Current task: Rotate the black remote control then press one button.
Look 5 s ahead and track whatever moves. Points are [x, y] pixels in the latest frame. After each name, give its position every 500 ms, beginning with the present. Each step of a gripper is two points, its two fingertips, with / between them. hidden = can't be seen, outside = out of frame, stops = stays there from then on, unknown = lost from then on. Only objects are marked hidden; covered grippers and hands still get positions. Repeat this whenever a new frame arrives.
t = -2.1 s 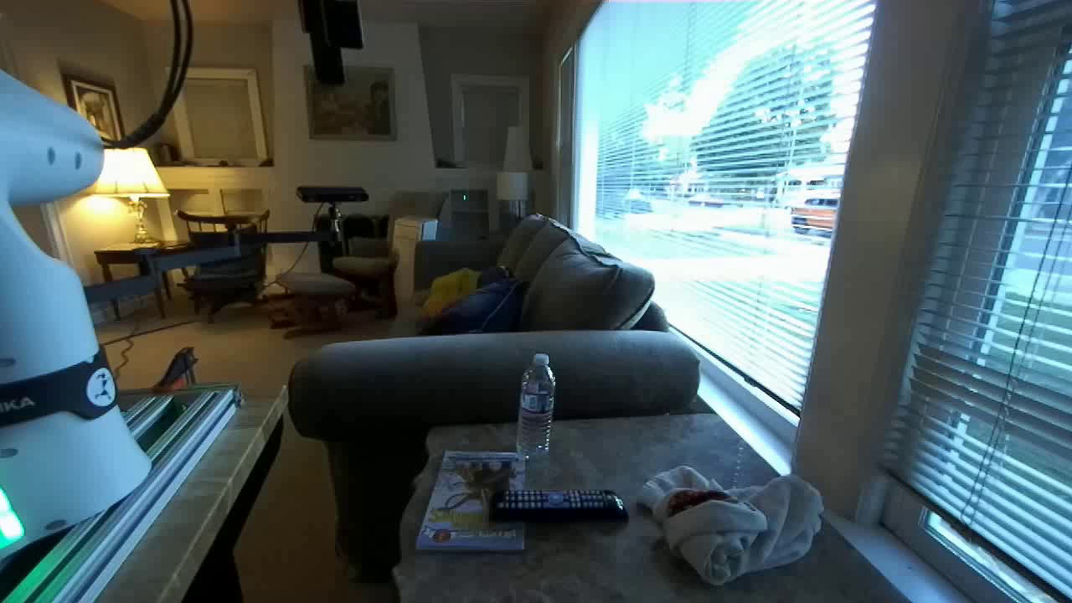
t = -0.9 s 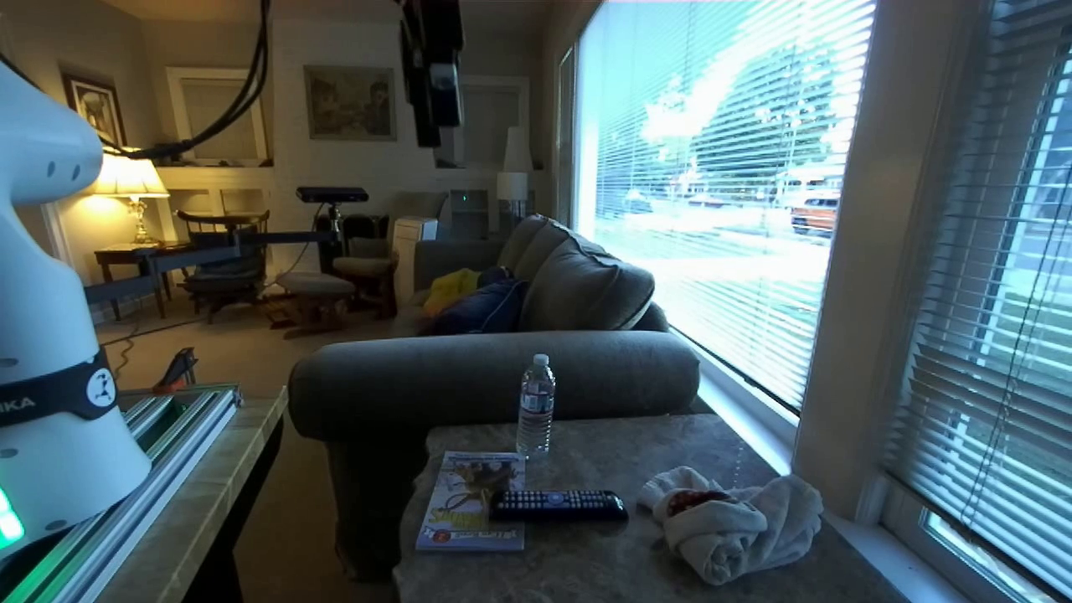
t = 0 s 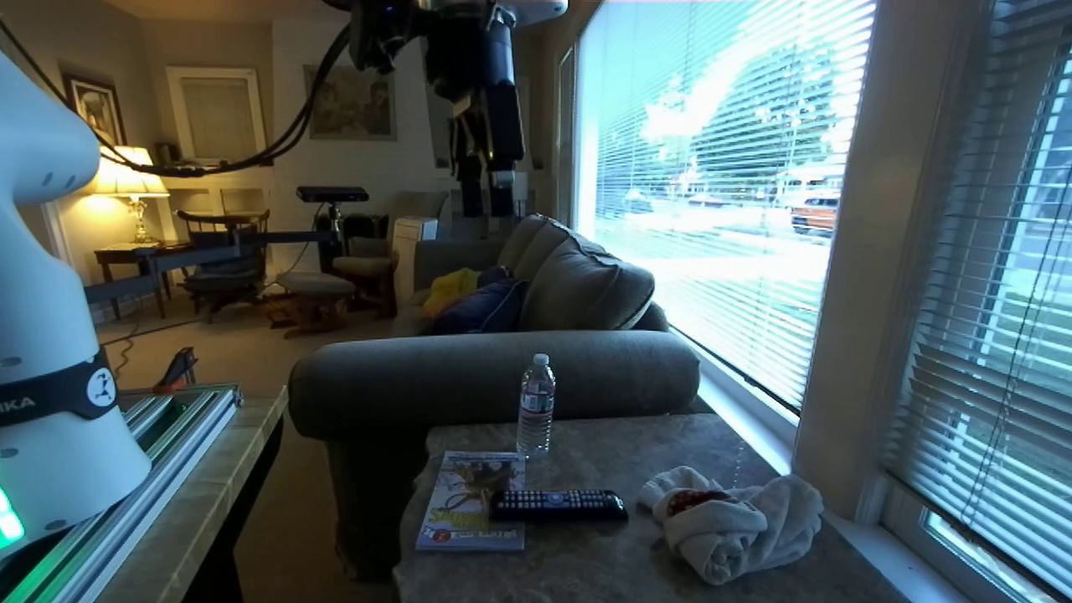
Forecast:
gripper: [505, 215]/[478, 217] [540, 301]/[505, 292] [560, 390]/[521, 376] [562, 389]/[523, 376] [548, 441]/[514, 417] [558, 458]/[523, 433] [551, 477]/[525, 446] [564, 486]/[546, 449] [576, 500]/[558, 460] [577, 512]/[559, 472] [578, 515]/[560, 478]

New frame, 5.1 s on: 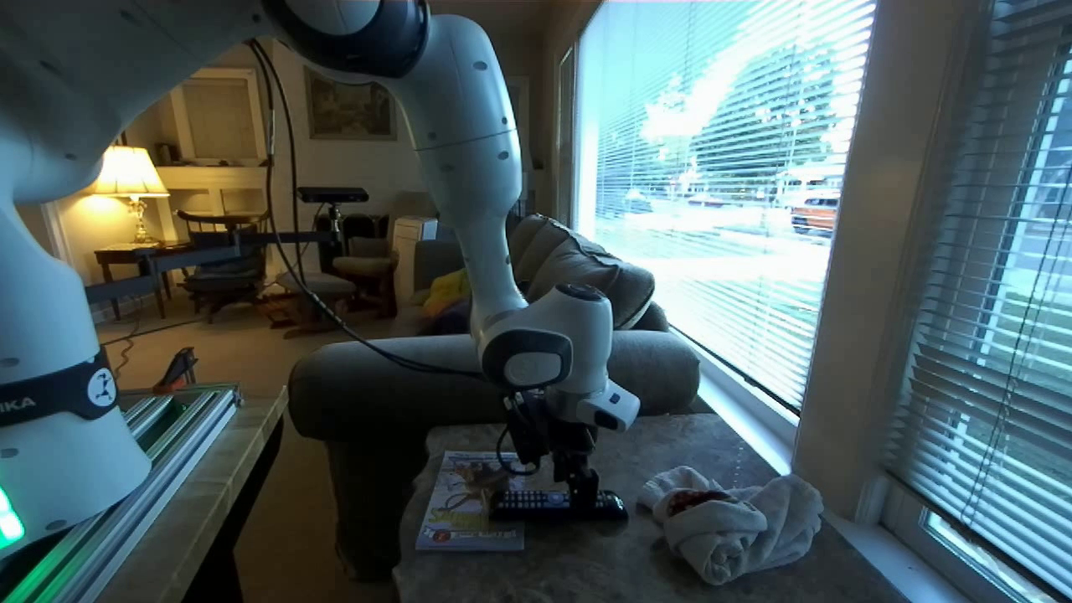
gripper: [577, 515]/[561, 481] [576, 514]/[562, 484] [580, 512]/[570, 492] [587, 507]/[579, 493] [582, 516]/[572, 493] [579, 523]/[562, 484] [579, 523]/[563, 484] [576, 525]/[560, 486] [571, 531]/[555, 491] [566, 531]/[555, 503] [563, 530]/[555, 506]

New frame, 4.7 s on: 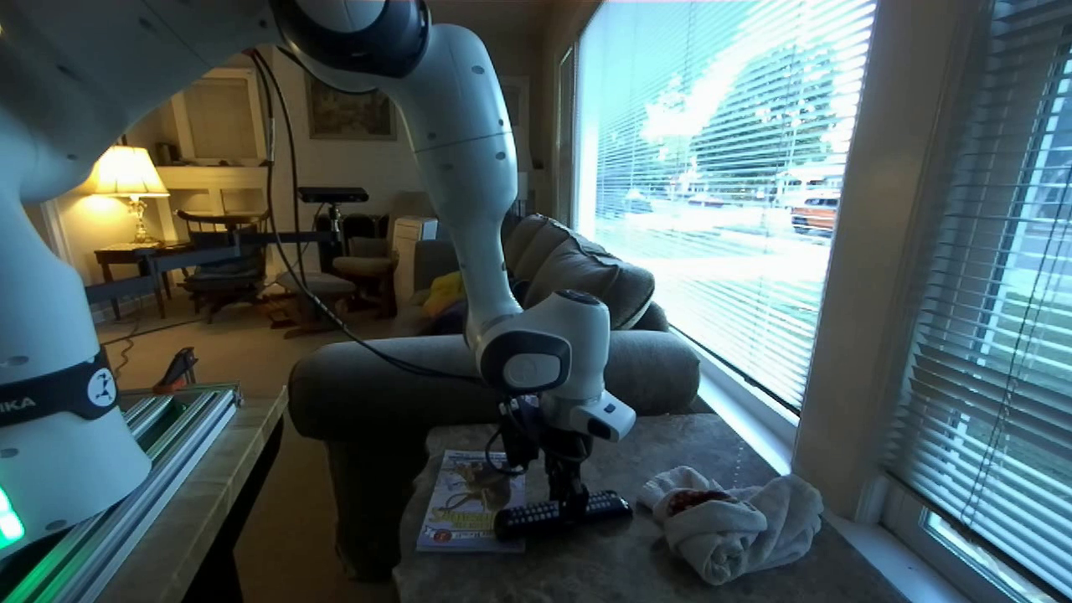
black remote control: [563, 514] [554, 510] [556, 505] [573, 498] [590, 492] [597, 490] [609, 505] [591, 529] [584, 528] [588, 520] [593, 518]
gripper: [565, 530]/[556, 507] [549, 522]/[546, 499] [547, 525]/[544, 501] [547, 511]/[553, 488] [568, 497]/[582, 476] [581, 499]/[599, 479] [593, 506]/[616, 489] [578, 536]/[609, 527] [556, 516]/[587, 519] [575, 504]/[607, 508] [576, 500]/[630, 504]

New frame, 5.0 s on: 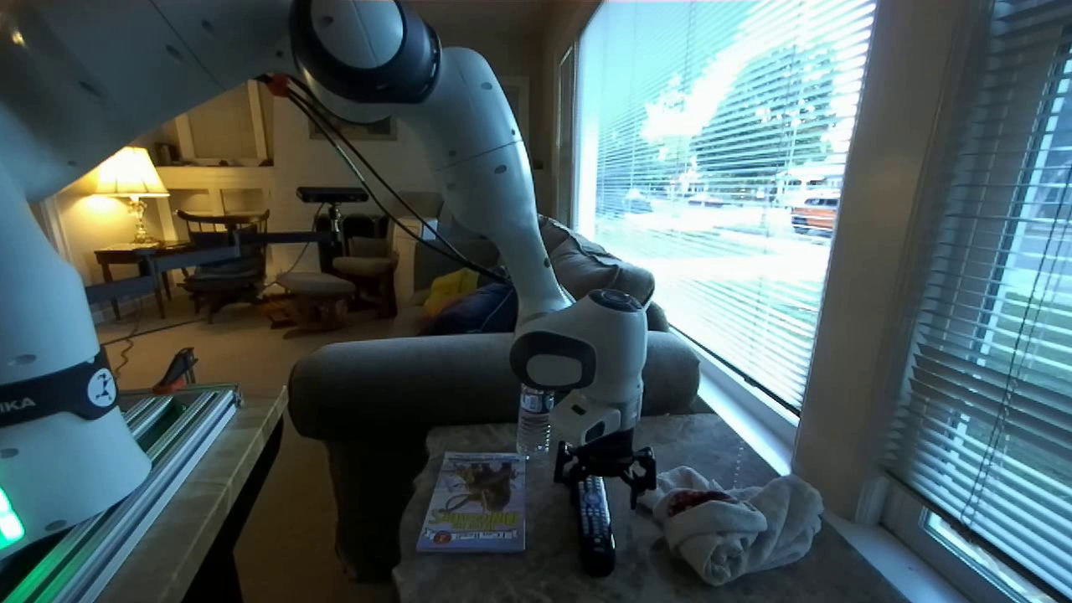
gripper: [576, 500]/[630, 504] [573, 494]/[626, 487] [575, 468]/[619, 447] [570, 466]/[611, 443] [580, 471]/[602, 438] [587, 469]/[607, 438] [591, 469]/[605, 436] [590, 465]/[587, 434] [584, 457]/[579, 443] [579, 446]/[579, 446] [572, 445]/[571, 445]

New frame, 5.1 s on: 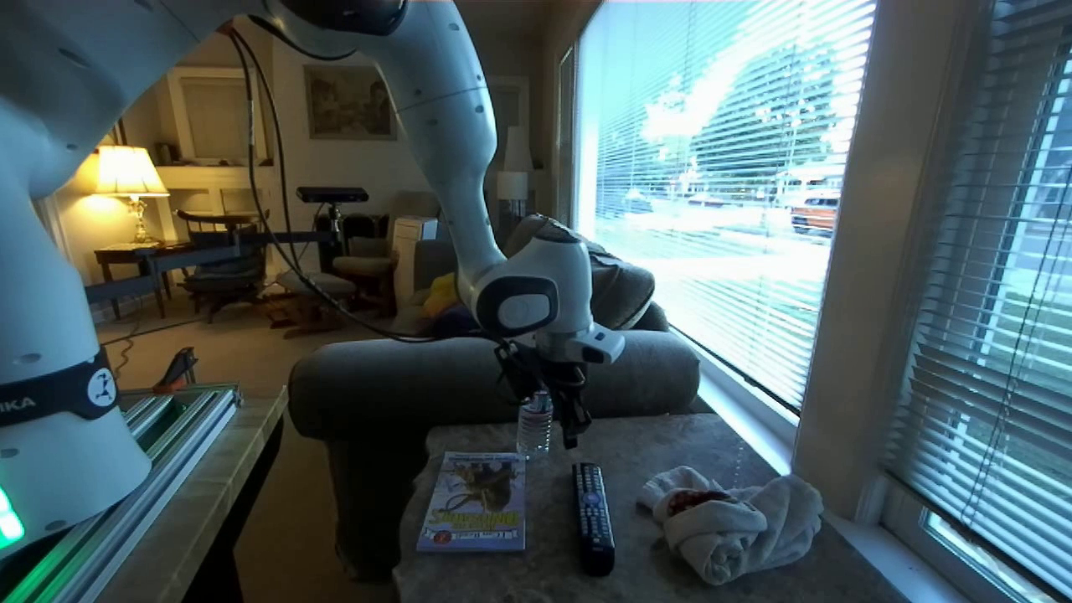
gripper: [571, 445]/[571, 445] [572, 447]/[572, 447] [575, 452]/[575, 451] [576, 457]/[576, 457] [576, 459]/[576, 459] [579, 461]/[579, 460] [581, 461]/[581, 461] [582, 461]/[582, 461] [587, 461]/[587, 461] stops

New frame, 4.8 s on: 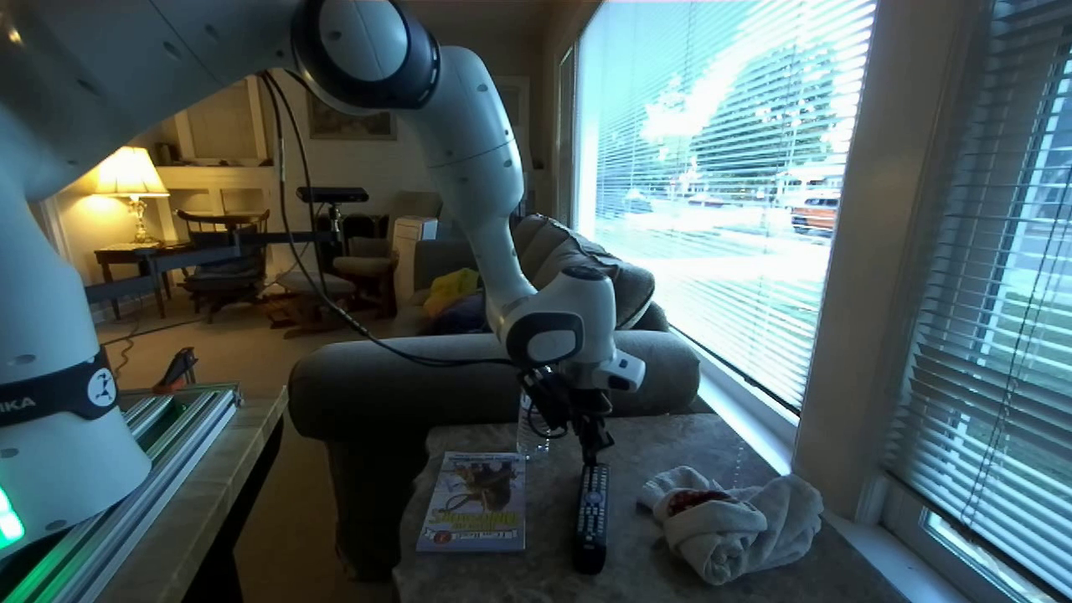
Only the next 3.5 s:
gripper: [590, 461]/[590, 461] [591, 462]/[591, 461] [592, 462]/[592, 462] [604, 459]/[604, 459] [611, 433]/[608, 429] [613, 419]/[597, 397] [607, 414]/[586, 382] [599, 413]/[580, 381]

